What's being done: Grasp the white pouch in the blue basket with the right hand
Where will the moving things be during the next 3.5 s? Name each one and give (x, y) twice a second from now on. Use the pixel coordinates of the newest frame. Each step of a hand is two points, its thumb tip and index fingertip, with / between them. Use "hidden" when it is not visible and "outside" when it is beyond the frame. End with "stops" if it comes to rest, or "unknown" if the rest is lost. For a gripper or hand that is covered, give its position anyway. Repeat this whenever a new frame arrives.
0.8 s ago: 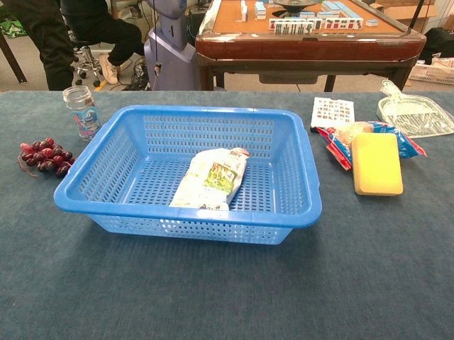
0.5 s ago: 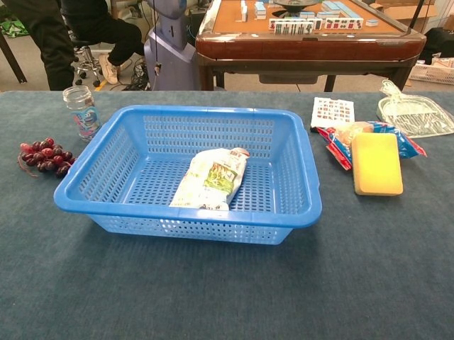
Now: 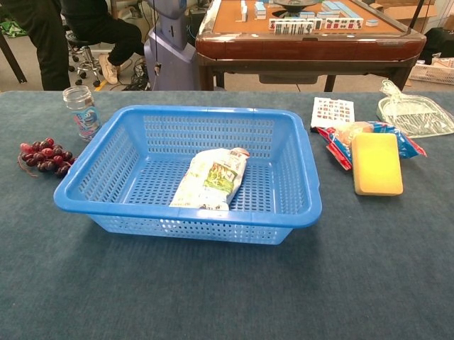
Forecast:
white pouch with green print: (211, 181) (211, 181) (211, 181) (211, 181) (211, 181) (213, 171) (249, 109) (300, 94)
white five-fingered robot hand: outside (359, 117)/(274, 47) (251, 156)/(166, 103) (248, 197)/(169, 161) (241, 205)/(167, 173) (231, 185)/(187, 159) (261, 119)/(233, 88) (314, 92)/(285, 58)

